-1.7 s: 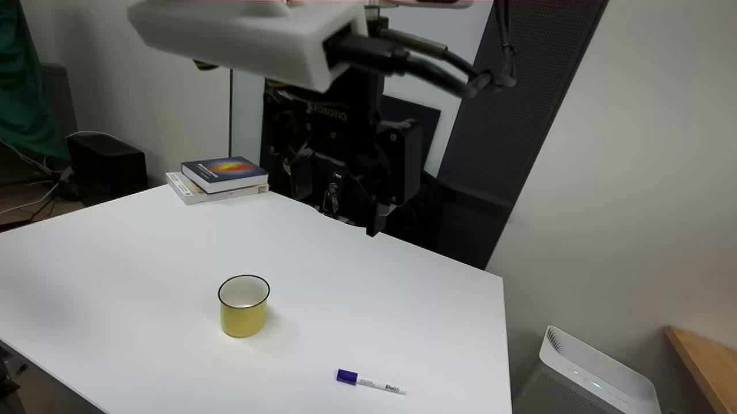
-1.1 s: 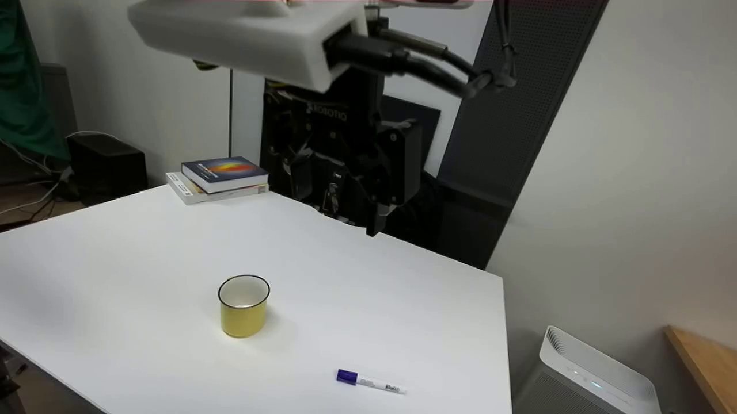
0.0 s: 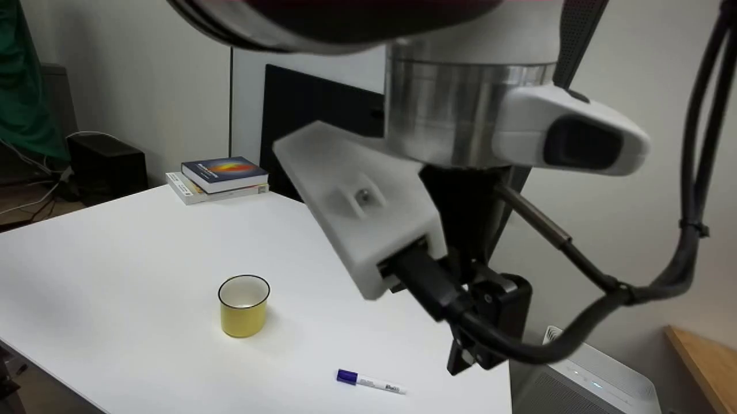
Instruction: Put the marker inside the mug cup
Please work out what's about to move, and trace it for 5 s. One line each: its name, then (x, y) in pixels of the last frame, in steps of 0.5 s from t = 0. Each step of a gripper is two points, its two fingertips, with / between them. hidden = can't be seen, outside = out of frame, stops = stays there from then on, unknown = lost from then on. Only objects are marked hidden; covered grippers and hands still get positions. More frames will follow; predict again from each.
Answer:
black two-finger gripper: (454, 373)/(395, 291) (495, 404)/(459, 325) (472, 383)/(448, 323) (445, 359)/(433, 318) (415, 344)/(409, 307) (385, 329)/(385, 295) (370, 331)/(372, 297) (367, 334)/(370, 299) (365, 342)/(368, 307) (362, 354)/(366, 318) (359, 371)/(363, 333)

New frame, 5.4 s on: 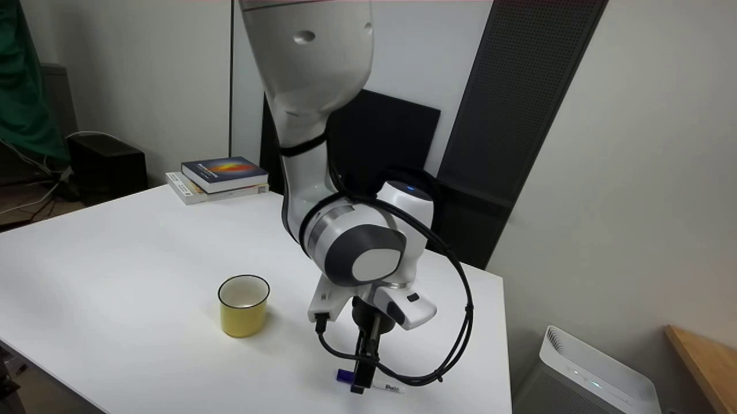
white marker with purple cap: (371, 382) (371, 382) (371, 382) (373, 379) (378, 367) (371, 347) (368, 324) (364, 299) (344, 280) (312, 269) (273, 263)
black two-finger gripper: (356, 392)/(360, 354) (345, 396)/(351, 361) (342, 392)/(347, 366) (345, 383)/(348, 373) (352, 376)/(354, 367) (347, 355)/(348, 346) (342, 329)/(344, 321) (338, 303)/(340, 296) (318, 280)/(322, 274) (284, 265)/(289, 260) (246, 257)/(252, 251)

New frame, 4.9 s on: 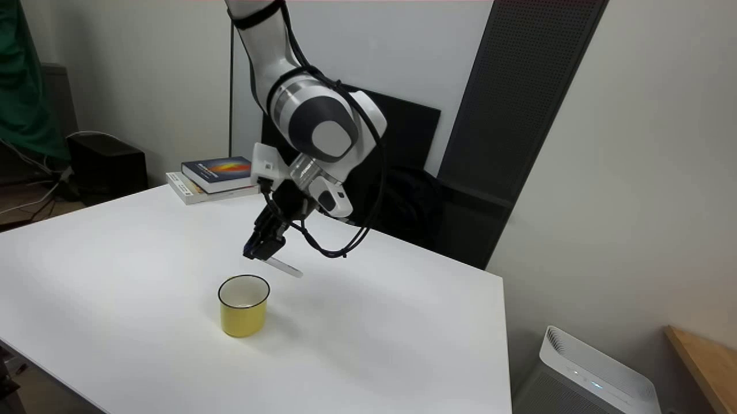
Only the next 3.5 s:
white marker with purple cap: (276, 263) (250, 260) (239, 266) (234, 275) (230, 284) (231, 291) (234, 296) (237, 301)
black two-finger gripper: (250, 258)/(256, 252) (224, 251)/(230, 246) (215, 255)/(221, 251) (211, 264)/(217, 259) (208, 273)/(215, 268) (224, 285)/(225, 274) (253, 298)/(244, 278) (282, 312)/(262, 283)

